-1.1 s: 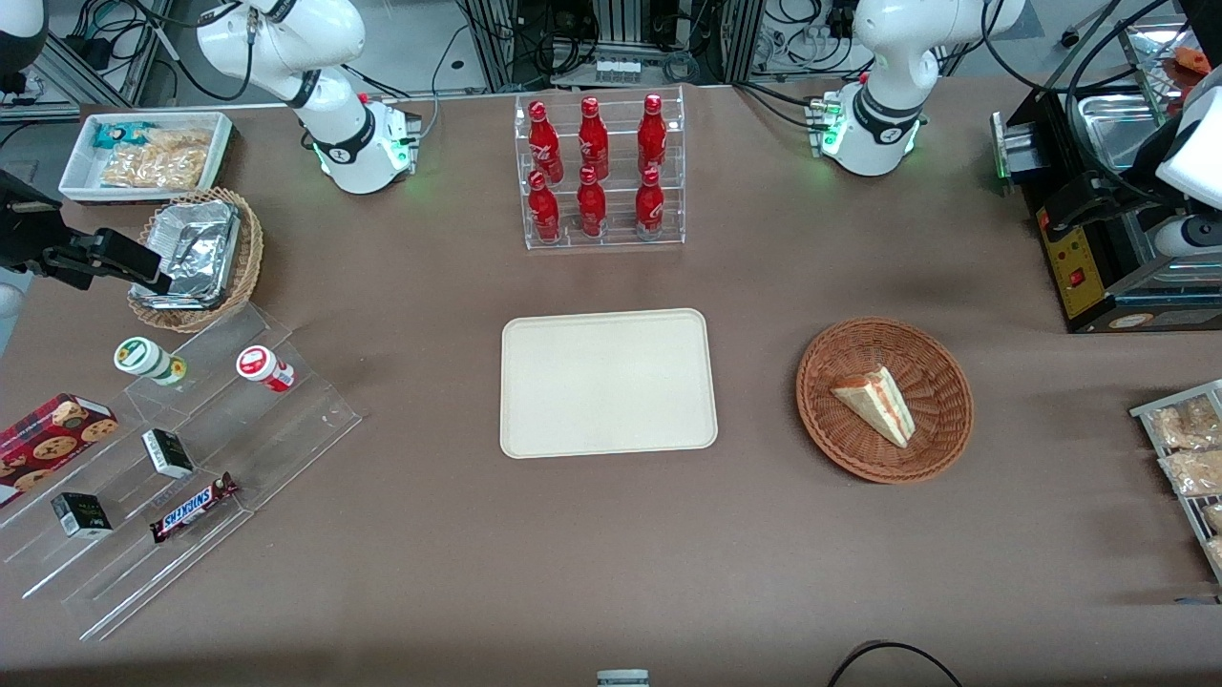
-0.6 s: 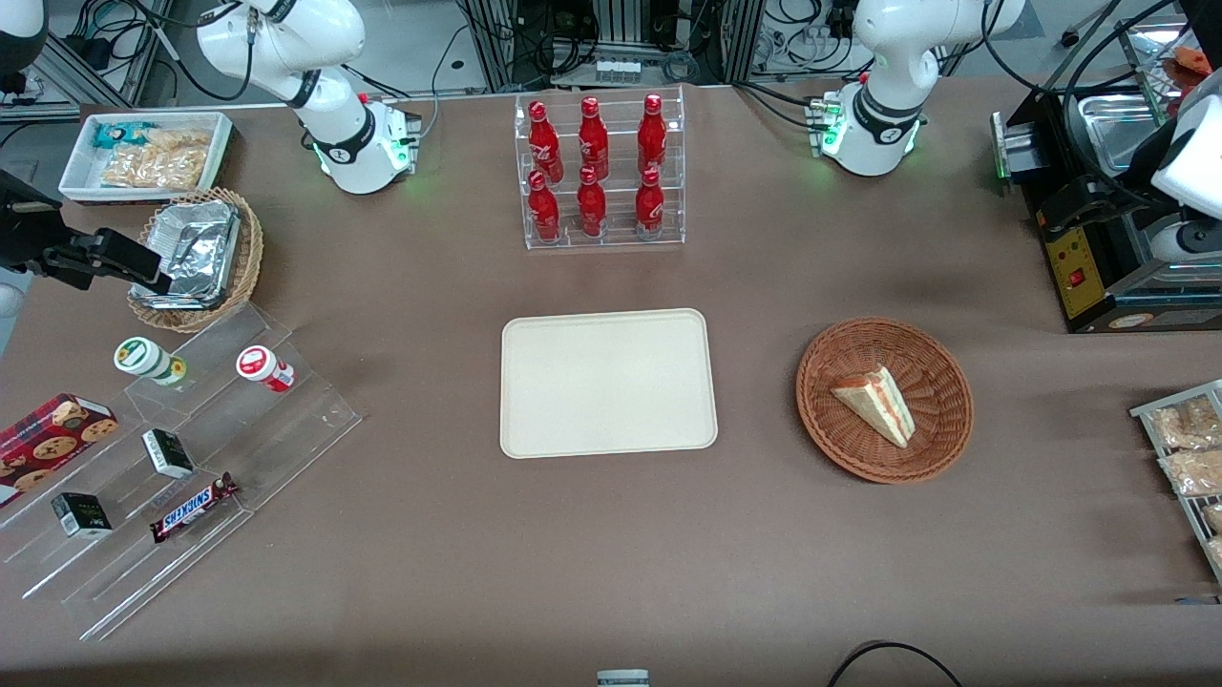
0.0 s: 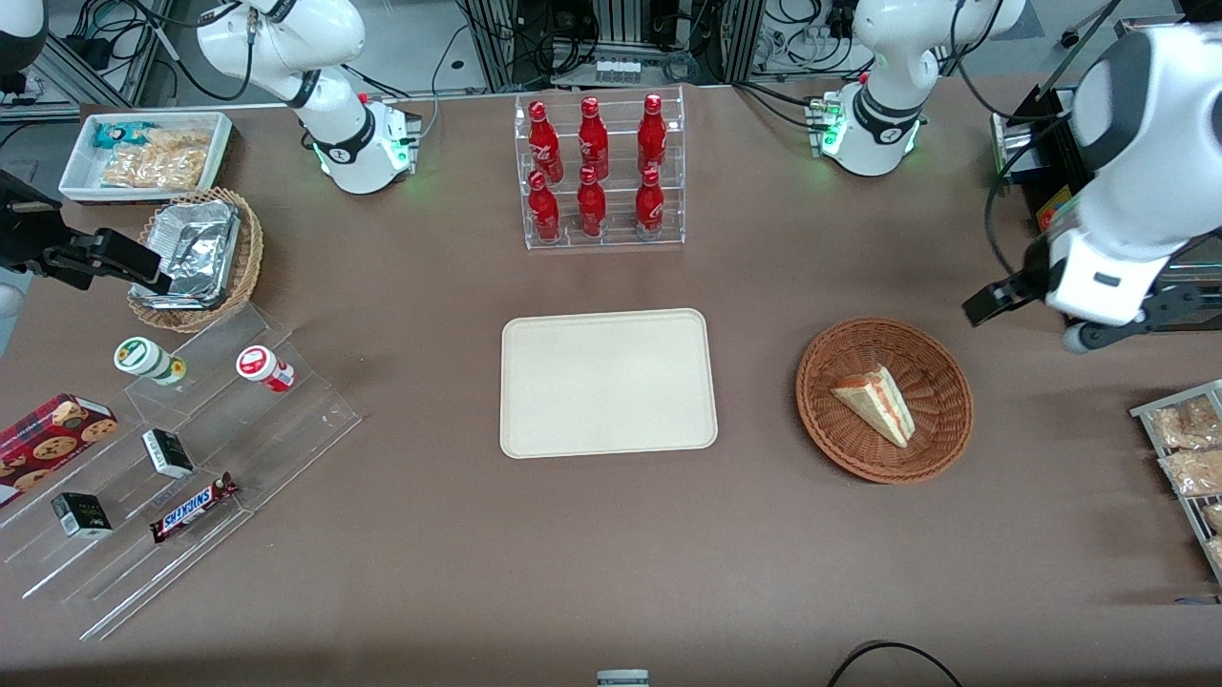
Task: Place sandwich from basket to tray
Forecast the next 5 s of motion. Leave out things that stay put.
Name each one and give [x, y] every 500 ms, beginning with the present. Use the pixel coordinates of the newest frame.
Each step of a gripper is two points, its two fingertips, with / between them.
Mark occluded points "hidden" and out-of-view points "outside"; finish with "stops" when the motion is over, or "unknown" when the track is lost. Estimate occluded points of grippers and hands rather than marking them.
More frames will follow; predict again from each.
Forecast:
wrapped triangular sandwich: [876, 405] [876, 405] [876, 405] [876, 405] [876, 405] [882, 403] [891, 400] [868, 381] [745, 361] [662, 367] [614, 386]
gripper: [972, 320]/[1034, 293] [919, 366]/[953, 325] [876, 383]/[910, 346] [865, 400]/[899, 365] [862, 409]/[895, 375] [866, 405]/[884, 387] [878, 396]/[884, 390] [876, 367]/[884, 362] [740, 338]/[749, 335] [634, 338]/[642, 338] [616, 375]/[624, 375]

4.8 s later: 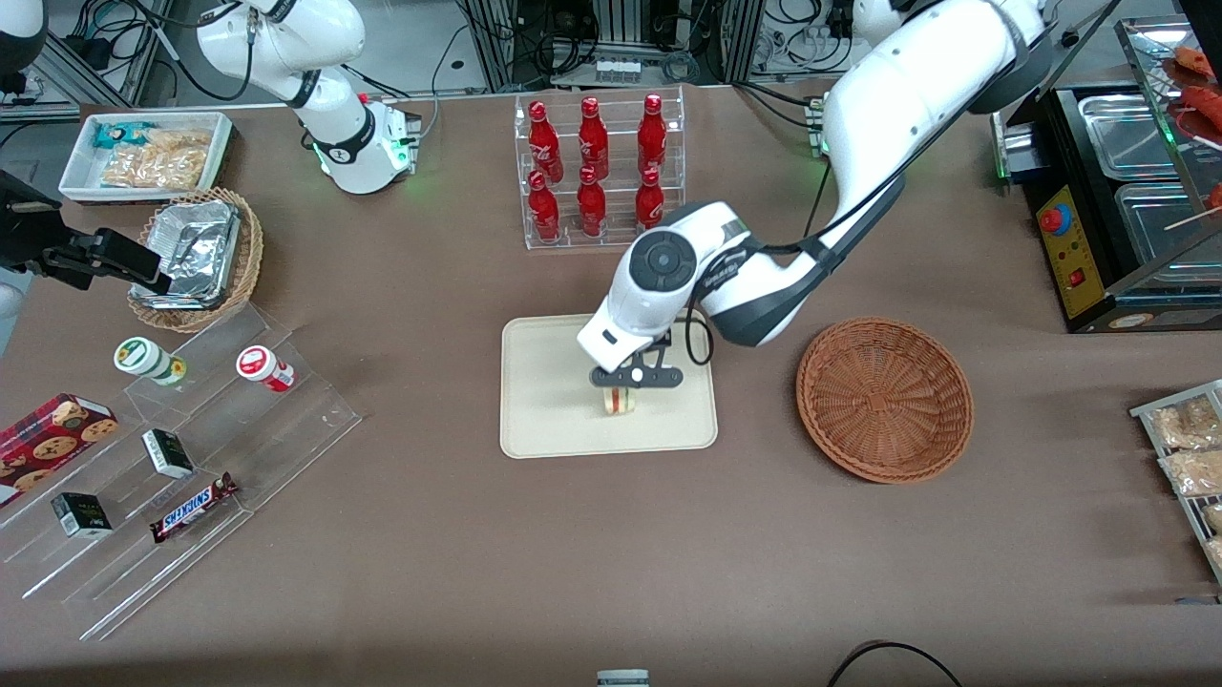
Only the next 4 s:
wrapped triangular sandwich: [619, 378] [605, 401] stops
gripper: [616, 355]/[624, 355] [600, 384]/[608, 383] [590, 384]/[615, 382] [587, 381]/[642, 369] [753, 372]/[810, 333] [881, 310]/[946, 272] [1009, 231]/[1088, 211] [1022, 227]/[1103, 210] [1040, 210]/[1125, 191]

